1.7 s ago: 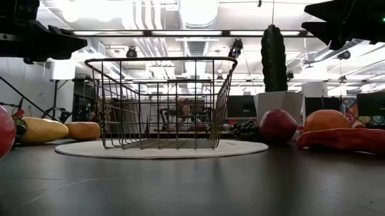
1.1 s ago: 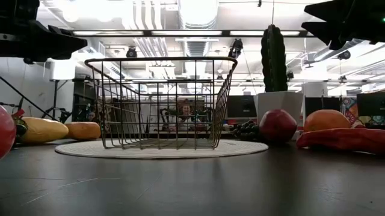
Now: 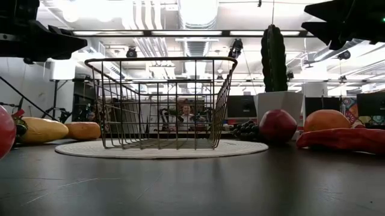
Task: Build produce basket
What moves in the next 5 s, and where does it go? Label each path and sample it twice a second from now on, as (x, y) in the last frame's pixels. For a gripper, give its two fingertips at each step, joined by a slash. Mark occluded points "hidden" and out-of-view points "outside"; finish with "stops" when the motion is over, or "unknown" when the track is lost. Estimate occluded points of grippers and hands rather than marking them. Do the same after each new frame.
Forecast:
left gripper: (87, 42)/(86, 44) (87, 42)/(86, 44) (87, 42)/(86, 44) (74, 19)/(75, 38) (61, 1)/(65, 30) (55, 0)/(60, 20) stops
right gripper: (304, 9)/(301, 25) (304, 9)/(301, 25) (304, 9)/(301, 25) (304, 7)/(300, 30) (304, 8)/(301, 35) (298, 16)/(299, 41) (283, 10)/(283, 33) (282, 49)/(281, 61) (284, 95)/(282, 94) (279, 113)/(280, 111) (276, 123)/(276, 121)

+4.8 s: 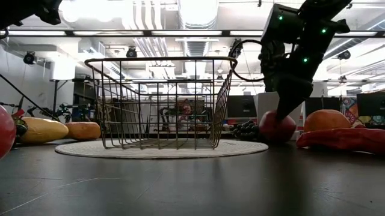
red pomegranate: (277, 127) (275, 127) (264, 126) (264, 124) (275, 124) (287, 123) (295, 123) (304, 124) (301, 114) (296, 101) (291, 88)
long red pepper: (345, 140) (345, 140) (345, 140) (347, 140) (349, 140) (352, 140) (355, 140) stops
right gripper: (277, 122)/(277, 120) (274, 124)/(275, 122) (277, 123)/(278, 120) (281, 112)/(280, 112) (284, 95)/(279, 99) (286, 79)/(278, 85) (293, 83)/(282, 83) (301, 91)/(287, 83) (298, 88)/(288, 83) (293, 83)/(288, 84) (288, 77)/(288, 84)

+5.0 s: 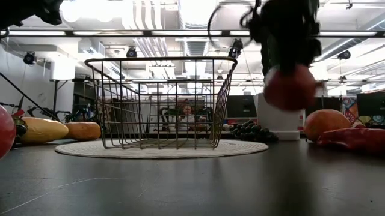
red pomegranate: (291, 88) (239, 11) (210, 0) hidden (212, 1) (212, 2) (212, 3) (211, 3) (210, 4) (210, 5) (209, 7)
left gripper: (59, 0)/(61, 23) outside outside outside (193, 0)/(195, 9) (196, 0)/(197, 6) (198, 0)/(199, 10) (201, 0)/(201, 15) (201, 4)/(202, 16) (201, 10)/(202, 15) (199, 16)/(201, 16)
right gripper: (288, 77)/(288, 84) (236, 0)/(241, 11) (211, 0)/(217, 0) (214, 0)/(218, 2) (214, 0)/(217, 11) (213, 0)/(216, 11) (213, 0)/(216, 12) (212, 0)/(215, 14) (212, 0)/(215, 15) (213, 0)/(215, 17) (213, 0)/(216, 19)

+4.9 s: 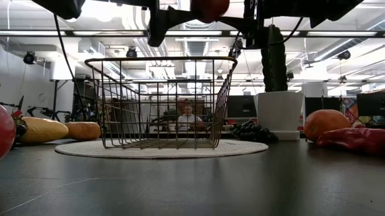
red pomegranate: (210, 6) (201, 14) (189, 22) (168, 73) (142, 121) stops
orange fruit: (327, 127) (327, 127) (327, 127) (327, 127) (327, 127) (327, 127) (327, 127) (327, 127) (327, 127) (328, 127) (321, 114)
left gripper: (200, 15)/(202, 15) (193, 20)/(196, 21) (188, 25)/(189, 26) (185, 29)/(183, 32) (186, 25)/(180, 27) outside outside outside outside outside outside
right gripper: (213, 0)/(215, 19) (215, 0)/(217, 25) (219, 0)/(219, 40) (227, 5)/(229, 39) (217, 45)/(226, 62) (239, 57)/(241, 70) (260, 69)/(256, 79) (282, 81)/(272, 88) (304, 98)/(289, 100) (327, 116)/(306, 112) (336, 117)/(313, 110)

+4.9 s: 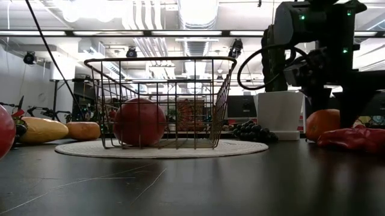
orange fruit: (328, 127) (291, 66) (254, 5) (233, 3) (221, 11) (218, 19) (206, 47) (194, 75) (188, 94) (189, 101) (190, 108)
left gripper: outside outside outside outside (206, 0)/(209, 9) (213, 6)/(212, 19) (209, 35)/(202, 45) (204, 64)/(193, 72) (201, 84)/(187, 89) (202, 91)/(185, 93) (203, 98)/(184, 97)
right gripper: (345, 130)/(319, 121) (300, 65)/(286, 64) (256, 0)/(253, 6) (237, 0)/(235, 7) (225, 2)/(225, 18) (225, 2)/(225, 21) (232, 1)/(230, 19) (238, 1)/(235, 18) (242, 0)/(238, 18) stops

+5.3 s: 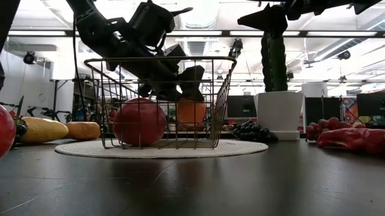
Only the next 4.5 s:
orange fruit: (191, 112) (179, 119) (164, 125) (154, 125) stops
left gripper: (203, 102)/(183, 99) (203, 100)/(184, 99) (203, 75)/(187, 77) (188, 58)/(176, 63) (173, 47)/(164, 57) (160, 31)/(152, 43) (126, 55)/(114, 58) (90, 109)/(97, 110) (83, 130)/(91, 128) (82, 132)/(89, 130)
right gripper: (242, 0)/(237, 21) (242, 0)/(237, 21) (244, 2)/(238, 25) (246, 6)/(240, 30) (247, 12)/(241, 35) (249, 18)/(243, 40) (251, 20)/(243, 41) (250, 20)/(243, 41) (251, 20)/(244, 43) (251, 22)/(245, 45)

